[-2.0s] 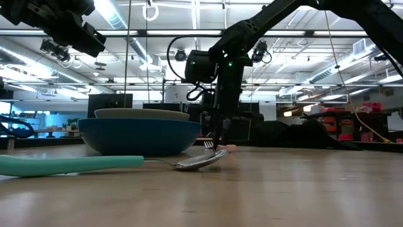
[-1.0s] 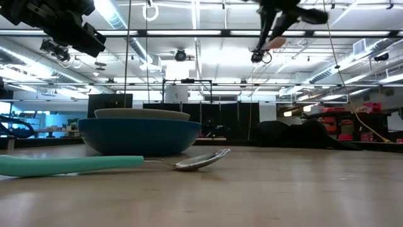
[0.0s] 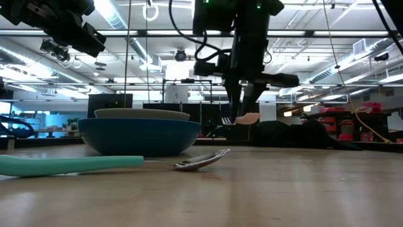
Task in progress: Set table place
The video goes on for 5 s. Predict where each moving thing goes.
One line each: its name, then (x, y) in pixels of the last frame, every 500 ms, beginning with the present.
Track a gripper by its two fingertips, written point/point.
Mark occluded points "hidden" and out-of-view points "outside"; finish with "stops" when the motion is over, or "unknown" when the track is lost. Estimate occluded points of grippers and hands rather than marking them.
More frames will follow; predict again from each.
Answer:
fork with peach handle: (242, 119) (234, 126) (231, 144) (230, 147) (228, 150) (228, 151) (229, 151) (229, 151) (229, 151) (227, 151) (225, 151)
robot's right gripper: (236, 121)/(240, 122) (229, 129)/(233, 130) (227, 145)/(231, 146) (224, 148)/(228, 148) (224, 147)/(228, 148) (225, 151)/(229, 152) (224, 151)/(230, 152) (222, 151)/(232, 152) (222, 152)/(231, 153) (222, 152)/(231, 153) (222, 139)/(232, 141)

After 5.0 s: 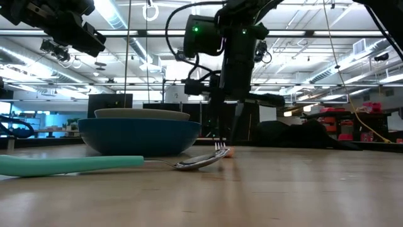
robot's right gripper: (222, 139)/(232, 141) (243, 106)/(251, 107) (284, 45)/(289, 47) (306, 12)/(309, 15) outside outside outside (294, 32)/(292, 37) (301, 48)/(297, 49) stops

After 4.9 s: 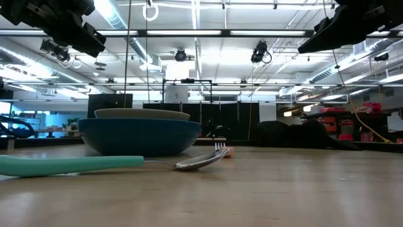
robot's left gripper: (102, 49)/(101, 48) (103, 49)/(101, 48) (103, 49)/(101, 48) (102, 49)/(101, 48) (103, 49)/(101, 48) (103, 49)/(101, 48) (102, 49)/(101, 48) (103, 49)/(101, 48) (118, 23)/(117, 21) outside outside
robot's right gripper: (302, 51)/(299, 52) (302, 51)/(299, 52) (302, 51)/(299, 52) (301, 46)/(297, 48) (298, 34)/(295, 36) (299, 37)/(296, 40) stops

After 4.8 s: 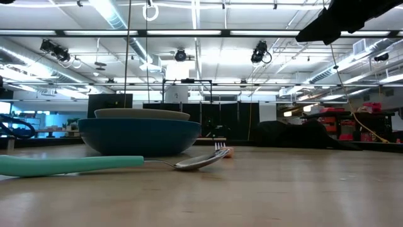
spoon with mint green handle: (108, 163) (108, 163) (108, 163) (108, 163) (108, 163) (108, 163) (110, 163) (113, 163) (115, 162) (125, 161) (95, 138)
robot's left gripper: outside outside (78, 26)/(77, 24) (91, 104)/(88, 101) (106, 116)/(103, 112) (95, 103)/(73, 89) (102, 137)/(83, 132) (120, 158)/(107, 164) (123, 163)/(114, 170) (123, 163)/(118, 167) (88, 162)/(81, 165)

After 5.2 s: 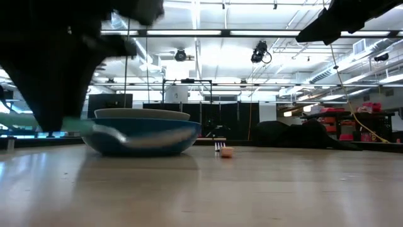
spoon with mint green handle: (83, 128) (118, 15) (111, 15) (112, 55) (114, 95) (119, 108) (120, 110) (118, 112) stops
robot's left gripper: (66, 133)/(56, 135) (103, 25)/(98, 25) (107, 20)/(105, 19) (108, 48)/(107, 46) (113, 95)/(111, 95) (117, 109)/(116, 109) (121, 110)/(120, 109) (117, 117)/(116, 117) stops

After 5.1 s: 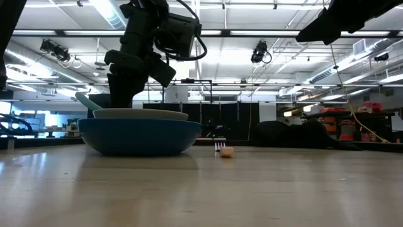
robot's left gripper: (117, 117)/(116, 116) (118, 116)/(116, 115) (155, 72)/(154, 70) outside outside outside outside outside (105, 50)/(105, 47) (112, 50)/(111, 47) (111, 51)/(108, 48)

